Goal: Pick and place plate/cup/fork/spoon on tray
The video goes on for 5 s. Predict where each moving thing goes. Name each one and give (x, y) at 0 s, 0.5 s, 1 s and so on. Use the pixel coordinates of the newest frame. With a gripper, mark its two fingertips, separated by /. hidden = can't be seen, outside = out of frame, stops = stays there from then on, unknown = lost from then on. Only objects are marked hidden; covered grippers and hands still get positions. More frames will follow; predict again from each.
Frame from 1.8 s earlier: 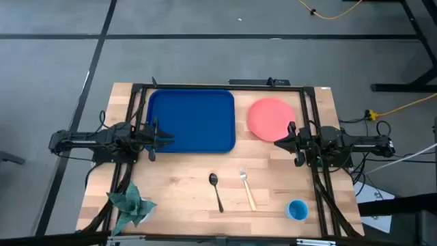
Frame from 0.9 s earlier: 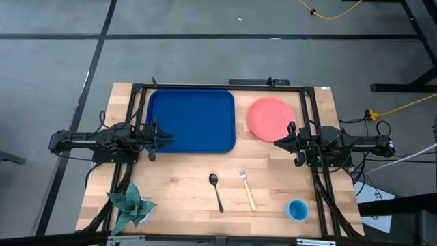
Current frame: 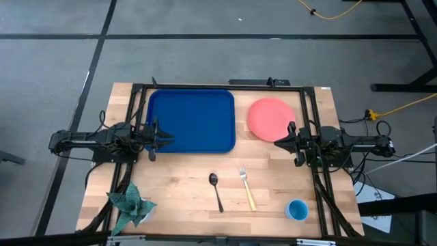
right gripper: (274, 142)/(274, 144) (274, 140)/(274, 142) (302, 113)/(301, 116) (281, 110)/(280, 113) (272, 122)/(270, 125) (270, 128)/(268, 132) (266, 129)/(264, 133) (261, 130)/(259, 134) (250, 142)/(249, 148) (256, 141)/(256, 149) (260, 138)/(258, 145)

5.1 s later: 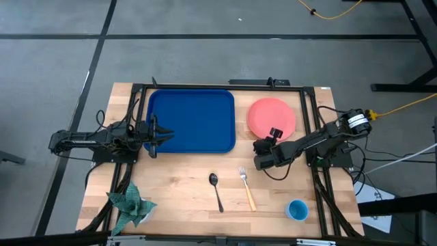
pink plate: (271, 120) (268, 118) (253, 115) (215, 122) (197, 126) (192, 124) stops
left gripper: (174, 131)/(174, 136) (174, 131)/(174, 136) (174, 131)/(174, 136) (174, 131)/(174, 136) (174, 131)/(174, 136) (174, 131)/(174, 136) (174, 131)/(174, 136) (174, 129)/(174, 134) (174, 127)/(174, 132) (173, 123)/(173, 129) (172, 122)/(173, 127)
right gripper: (260, 138)/(258, 145) (257, 136)/(255, 140) (247, 133)/(246, 136) (220, 136)/(219, 139) (202, 141)/(201, 144) (191, 140)/(191, 144) (189, 140)/(189, 145) (223, 143)/(222, 149) (256, 152)/(254, 158) (284, 184)/(283, 190) (293, 198)/(295, 204)

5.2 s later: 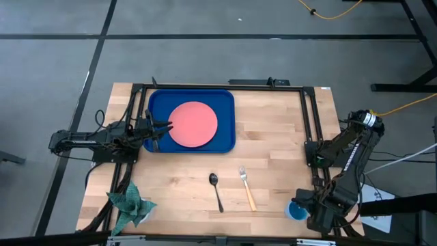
light blue cup: (296, 210) (296, 210) (296, 210) (296, 210) (290, 207) (284, 205) (264, 181) (228, 119) (223, 100) stops
right gripper: (292, 199)/(296, 204) (289, 200)/(294, 206) (287, 201)/(293, 206) (286, 199)/(292, 205) (281, 198)/(286, 203) (276, 197)/(279, 201) (261, 175)/(263, 179) (232, 118)/(231, 121) (227, 97)/(226, 100) stops

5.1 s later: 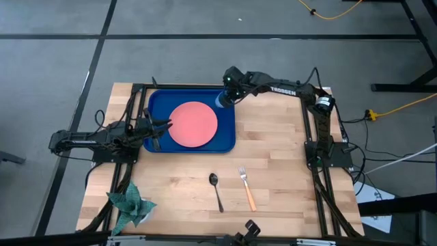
light blue cup: (225, 99) (223, 96) (221, 97) (216, 95) (216, 94) (217, 94) stops
left gripper: (171, 120)/(173, 124) (171, 119)/(173, 124) (171, 119)/(173, 124) (171, 119)/(173, 124) (172, 120)/(173, 124) (172, 120)/(173, 125) (172, 121)/(173, 126) (172, 120)/(173, 125) (174, 126)/(174, 131) (175, 134)/(175, 139) (175, 134)/(175, 139)
right gripper: (225, 96)/(227, 99) (222, 92)/(224, 95) (219, 94)/(222, 97) (213, 94)/(218, 98) (212, 109)/(215, 112) (213, 126)/(214, 130) (214, 139)/(214, 143) (211, 133)/(211, 136) (212, 132)/(212, 136) (215, 133)/(215, 137) (216, 137)/(216, 140)

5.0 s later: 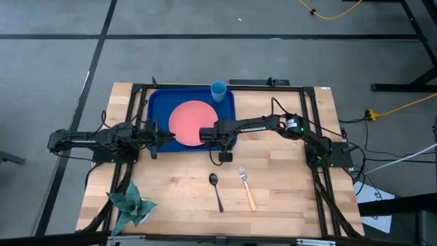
pink plate: (193, 123) (194, 124) (194, 124) (194, 124) (190, 123) (184, 123) stops
right gripper: (216, 137)/(216, 140) (214, 139)/(214, 141) (215, 132)/(215, 135) (218, 124)/(218, 127) (214, 124)/(214, 126) (207, 123)/(207, 126) (207, 134)/(208, 138) (213, 163)/(214, 167) (223, 184)/(227, 187) (213, 181)/(218, 182) (203, 193)/(208, 193)

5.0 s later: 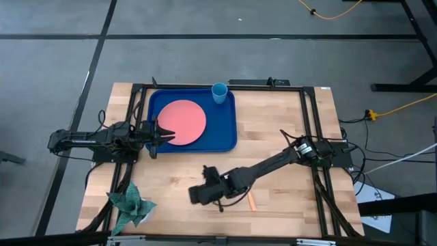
black spoon: (216, 191) (216, 191) (216, 191) (216, 191) (216, 191) (216, 192) (216, 192) (215, 183) (213, 159) (214, 134) (214, 128)
right gripper: (203, 193)/(208, 193) (178, 205)/(180, 208) (169, 215)/(171, 217) (200, 202)/(206, 202) (212, 193)/(218, 191) (213, 192)/(219, 190) (214, 192)/(218, 191) (214, 183)/(217, 182) (212, 159)/(215, 158) (212, 134)/(216, 133) (213, 128)/(216, 127)

